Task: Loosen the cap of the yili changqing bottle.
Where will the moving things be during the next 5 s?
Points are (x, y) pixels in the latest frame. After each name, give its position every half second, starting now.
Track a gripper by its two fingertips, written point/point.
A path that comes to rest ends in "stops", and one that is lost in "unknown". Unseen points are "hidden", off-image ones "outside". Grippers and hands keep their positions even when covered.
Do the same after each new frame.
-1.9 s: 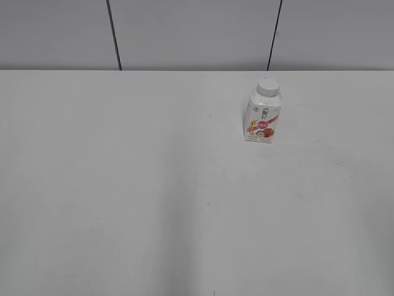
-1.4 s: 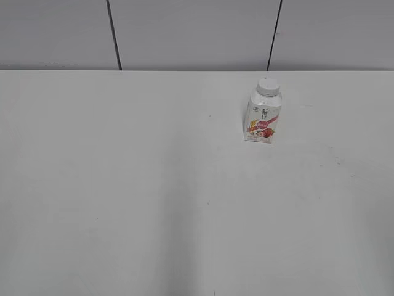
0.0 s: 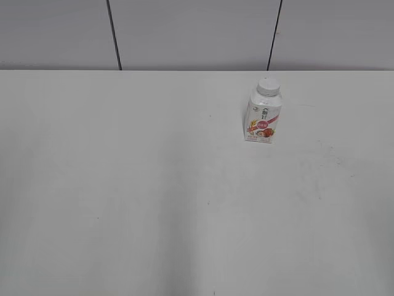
robot's left gripper: outside outside (65, 41)/(84, 52) (133, 75)/(144, 86) (176, 80)/(180, 93) (207, 90)/(213, 110) (239, 107)/(241, 125) (247, 107)/(249, 123) (249, 108)/(253, 125) (258, 108)/(264, 126) (267, 99)/(274, 116)

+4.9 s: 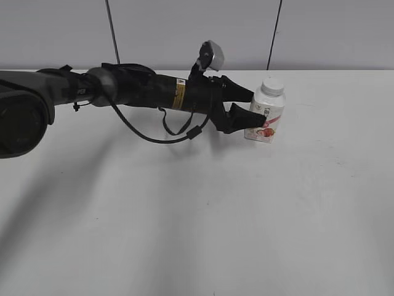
white yogurt bottle: (265, 112) (267, 113) (273, 118) (275, 119) (275, 119) (277, 122) (282, 128) (283, 128) (284, 130) (284, 134) (283, 139)
robot's left gripper: (264, 104)/(271, 121) (266, 98)/(274, 114) (274, 106)/(281, 121) (272, 109)/(280, 125) (278, 112)/(287, 130) (281, 119)/(289, 137) (280, 130)/(285, 148) (285, 133)/(290, 152) (290, 138)/(296, 157) (292, 140)/(297, 155) (290, 145)/(293, 161)

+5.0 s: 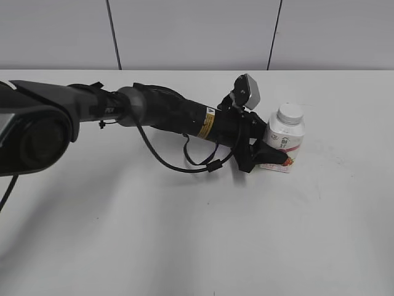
white yogurt bottle: (283, 139) (236, 125) (190, 120) (184, 129) (182, 136) (183, 138) (183, 139) (183, 140) (183, 141) (184, 143) (192, 147)
robot's left gripper: (290, 145)/(293, 161) (241, 132)/(247, 147) (198, 125)/(204, 139) (189, 131)/(193, 145) (189, 142)/(193, 157) (189, 143)/(193, 158) (189, 145)/(193, 159) (189, 145)/(193, 160) (190, 147)/(193, 163) (191, 148)/(193, 164) (199, 151)/(201, 168)
robot's right gripper: outside outside outside outside outside outside outside outside outside outside (323, 81)/(356, 91)

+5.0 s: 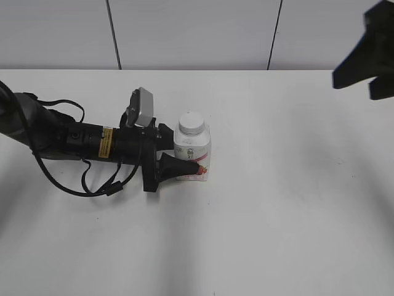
robot's left gripper: (199, 152)/(201, 168) (199, 149)/(202, 165) (198, 147)/(202, 163) stops
robot's right gripper: (335, 82)/(368, 92) (223, 80)/(254, 90) (198, 90)/(227, 97) (180, 99)/(210, 107) (175, 110)/(203, 118) (172, 115)/(201, 121) (176, 115)/(200, 120) (176, 115)/(199, 119) (176, 121)/(196, 117) (179, 126)/(191, 114) (190, 128)/(195, 113)

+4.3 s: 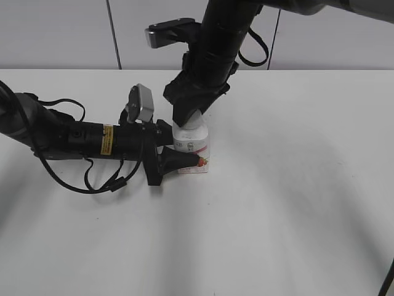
robot's right gripper: (178, 124)/(193, 115) (184, 127)/(192, 113) (193, 128)/(195, 112) (193, 128)/(195, 112) (195, 131)/(196, 111) (183, 110)/(198, 96) (177, 102)/(206, 103) (176, 109)/(205, 113) (177, 110)/(206, 114) (177, 114)/(205, 118) (174, 115)/(203, 119)

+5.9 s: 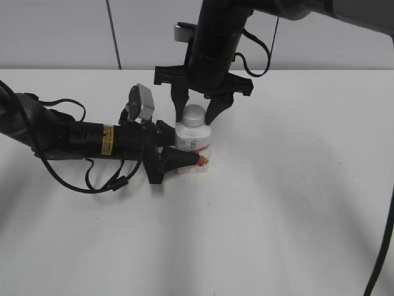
robot's right gripper: (176, 120)/(203, 123) (178, 120)/(201, 122) (182, 127)/(196, 116) (188, 129)/(191, 113) (189, 129)/(189, 113) (186, 133)/(186, 112) (183, 131)/(186, 109) (183, 109)/(201, 93) (176, 100)/(208, 101) (171, 107)/(203, 113) (174, 107)/(206, 112)

